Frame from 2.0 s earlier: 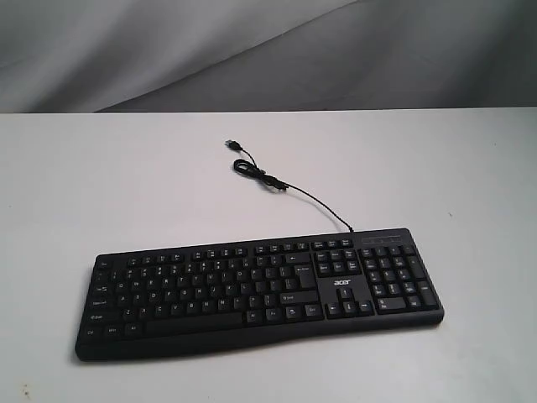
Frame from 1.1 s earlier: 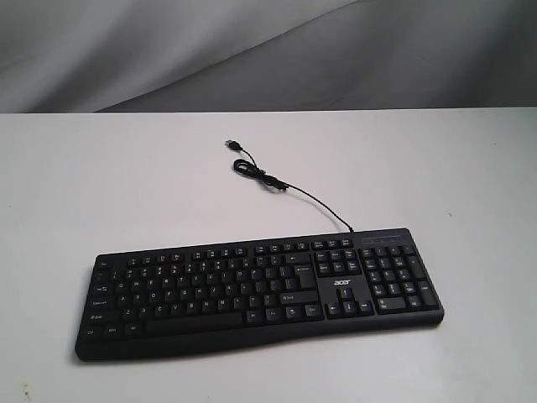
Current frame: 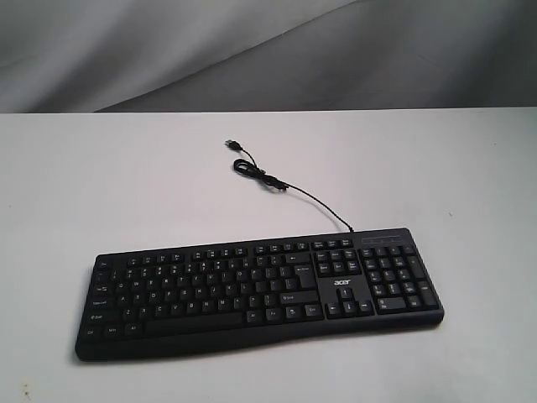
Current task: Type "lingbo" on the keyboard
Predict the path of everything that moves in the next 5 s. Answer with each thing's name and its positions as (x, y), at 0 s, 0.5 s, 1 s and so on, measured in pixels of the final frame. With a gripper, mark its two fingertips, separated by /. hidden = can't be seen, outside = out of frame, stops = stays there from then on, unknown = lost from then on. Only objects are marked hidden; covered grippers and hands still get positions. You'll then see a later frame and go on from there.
robot's right gripper: outside (476, 174)/(476, 174) (254, 185)/(254, 185) (246, 243)/(246, 243) (233, 277)/(233, 277) (238, 283)/(238, 283) (238, 282)/(238, 282) (238, 285)/(238, 285) (221, 269)/(221, 269) (211, 269)/(211, 269) (214, 271)/(214, 271)

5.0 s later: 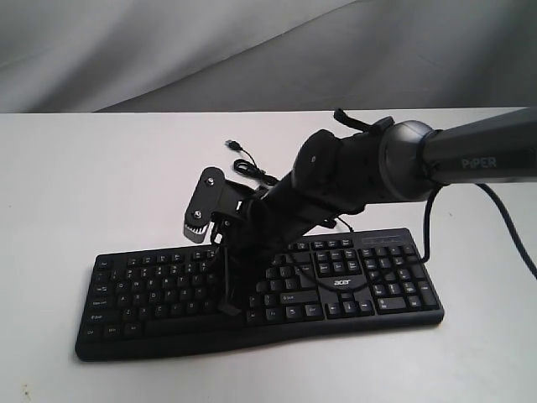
robot's right gripper: (214, 271)/(214, 271) (219, 272)/(219, 272) (220, 277)/(220, 277) (202, 280)/(202, 280) (194, 300)/(194, 300) (199, 305)/(199, 305) (199, 303)/(199, 303) (195, 299)/(195, 299) (170, 281)/(170, 281) (172, 289)/(172, 289) (173, 288)/(173, 288)

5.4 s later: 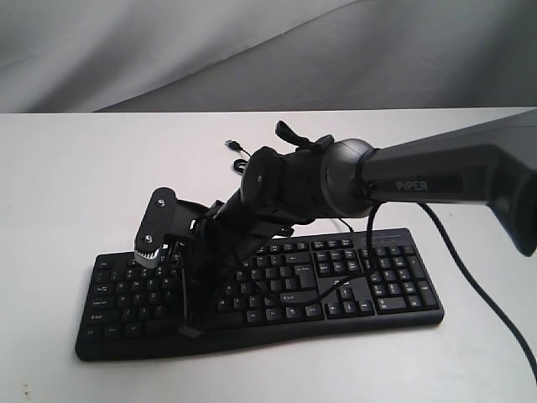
robot's right gripper: (176, 291)/(176, 291) (175, 287)/(175, 287) (181, 305)/(181, 305) (181, 307)/(181, 307) (183, 291)/(183, 291) (236, 260)/(236, 260) (232, 267)/(232, 267) (232, 273)/(232, 273) (231, 272)/(231, 272) (233, 274)/(233, 274) (232, 264)/(232, 264)

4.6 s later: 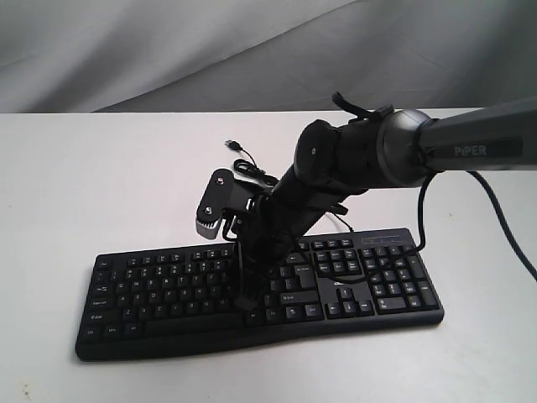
robot's right gripper: (233, 275)/(233, 275) (231, 258)/(231, 258) (242, 95)/(242, 95) outside outside outside outside stops

